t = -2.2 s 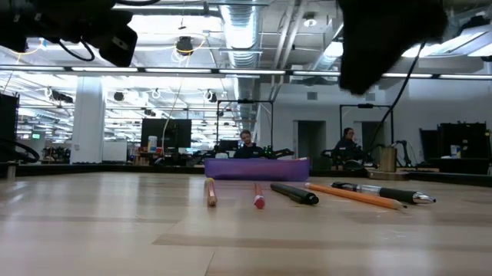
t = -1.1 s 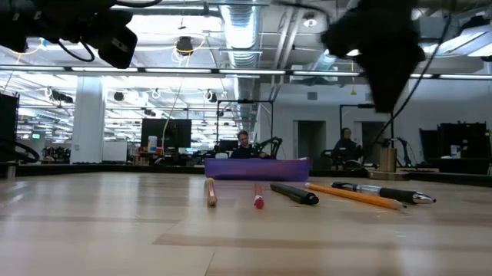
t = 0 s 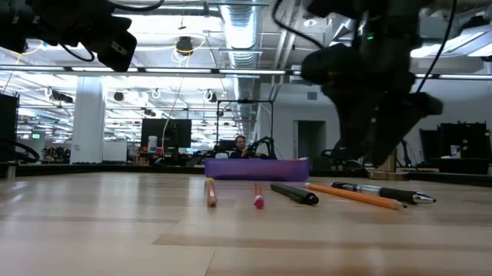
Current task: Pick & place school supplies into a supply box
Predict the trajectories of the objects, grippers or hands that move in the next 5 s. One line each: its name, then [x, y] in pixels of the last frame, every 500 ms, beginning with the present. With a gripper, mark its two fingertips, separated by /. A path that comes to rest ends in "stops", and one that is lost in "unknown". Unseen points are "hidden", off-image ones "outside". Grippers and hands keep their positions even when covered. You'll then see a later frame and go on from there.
black and silver pen: [384, 192] [384, 192] [385, 192] [387, 192] [392, 192] [374, 165] [352, 150] [330, 140] [309, 140] [288, 143] [272, 149]
robot's left gripper: [130, 19]/[116, 8] [129, 21]/[116, 10] [129, 26]/[116, 15] [129, 26]/[116, 15] [127, 33]/[114, 23] [127, 33]/[114, 23] [127, 33]/[114, 23] [127, 34]/[114, 22] [133, 39]/[122, 28] [151, 55]/[145, 48] [155, 61]/[151, 53]
robot's right gripper: [351, 158]/[376, 164] [350, 167]/[374, 170] [366, 206]/[389, 203] [370, 204]/[385, 202] [373, 203]/[376, 203] [354, 172]/[356, 172] [327, 135]/[330, 135] [318, 140]/[320, 140] [282, 121]/[283, 121] [265, 114]/[265, 114] [264, 151]/[265, 151]

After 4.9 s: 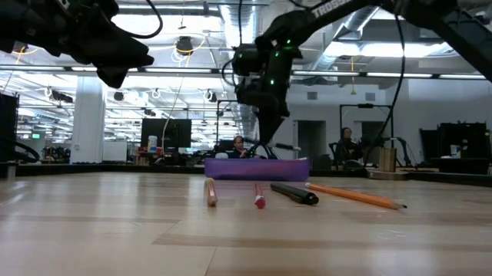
black and silver pen: [271, 145] [272, 159] hidden hidden hidden hidden hidden hidden hidden hidden hidden
robot's left gripper: [154, 59]/[149, 51] [156, 75]/[152, 69] [155, 72]/[151, 65] [136, 59]/[126, 51] [94, 36]/[74, 24] [47, 13]/outside [34, 8]/outside [36, 11]/outside [33, 21]/outside stops
robot's right gripper: [262, 144]/[263, 145] [262, 147]/[263, 147] [271, 136]/[273, 136] [297, 127]/[300, 127] [331, 108]/[338, 108] [347, 107]/[353, 105] [390, 123]/[396, 120] [332, 116]/[344, 121] [286, 94]/[296, 102] [310, 144]/[322, 149] [329, 176]/[341, 178]

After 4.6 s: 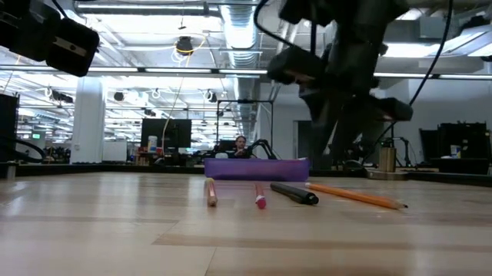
orange pencil: [356, 196] [356, 196] [356, 196] [356, 196] [356, 196] [360, 196] [365, 195] [353, 176] [338, 166] [335, 165] [373, 182]
robot's left gripper: [33, 22]/outside [34, 21]/outside [34, 21]/outside [34, 21]/outside [34, 21]/outside [34, 22]/outside [34, 22]/outside [34, 23]/outside [35, 26]/[0, 11] [71, 34]/[47, 25] [98, 45]/[82, 38]
robot's right gripper: [318, 156]/[331, 160] [328, 176]/[340, 179] [324, 175]/[336, 178] [323, 175]/[336, 178] [326, 187]/[338, 189] [333, 203]/[345, 204] [339, 201]/[340, 201] [323, 173]/[323, 173] [318, 129]/[318, 129] [293, 121]/[293, 121] [300, 125]/[300, 125]

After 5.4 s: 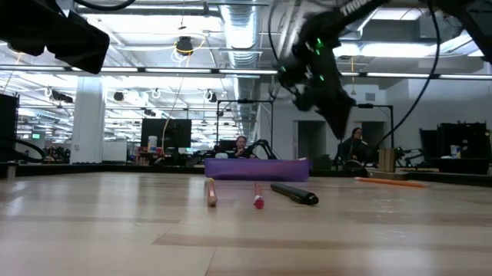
orange pencil: [391, 182] [407, 182] [407, 182] [407, 182] [411, 182] [369, 163] [338, 138] [312, 146] [285, 153] [270, 156] [262, 165]
robot's right gripper: [340, 139]/[342, 139] [380, 175]/[386, 173] [393, 189]/[399, 186] [389, 190]/[391, 188] [384, 188]/[384, 188] [345, 158]/[345, 158] [319, 129]/[319, 129] [275, 117]/[275, 117] [261, 148]/[261, 148] [250, 155]/[250, 155] [244, 154]/[246, 154]

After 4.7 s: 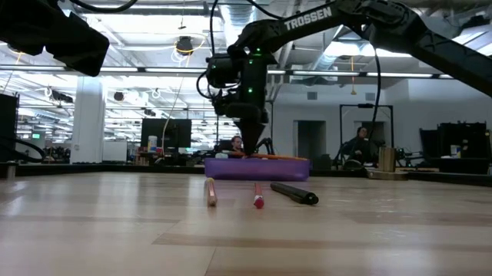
orange pencil: [266, 156] [260, 170] stops
robot's left gripper: [107, 44]/[94, 35] [107, 44]/[94, 35] [109, 35]/[95, 26] [136, 39]/[128, 30] [167, 52]/[165, 44] [219, 81]/[224, 76] [239, 115]/[250, 113] [227, 141]/[239, 138] [227, 152]/[241, 148] [220, 173]/[235, 174] [193, 171]/[208, 173]
robot's right gripper: [247, 154]/[248, 154] [247, 152]/[250, 152] [268, 126]/[270, 127] [288, 103]/[289, 105] [311, 131]/[317, 131] [310, 138]/[314, 137] [328, 156]/[331, 153] [338, 163]/[339, 158] [344, 167]/[344, 162] stops

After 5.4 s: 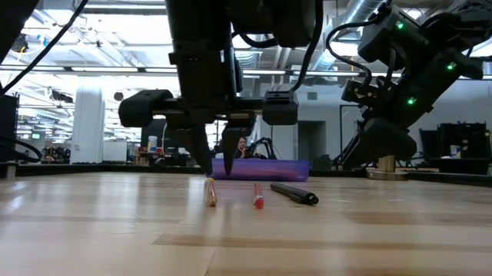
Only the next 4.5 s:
pencil with yellow eraser: [211, 192] [211, 192] [204, 192] [194, 192] [201, 158] [219, 110] [238, 67] [255, 88] [261, 124] [257, 148]
robot's left gripper: [209, 173]/[224, 174] [202, 184]/[217, 186] [196, 203]/[211, 204] [201, 202]/[202, 202] [211, 164]/[212, 164] [235, 112]/[236, 112] [257, 66]/[257, 66] [276, 86]/[276, 86] [272, 129]/[272, 129] [271, 154]/[271, 154]

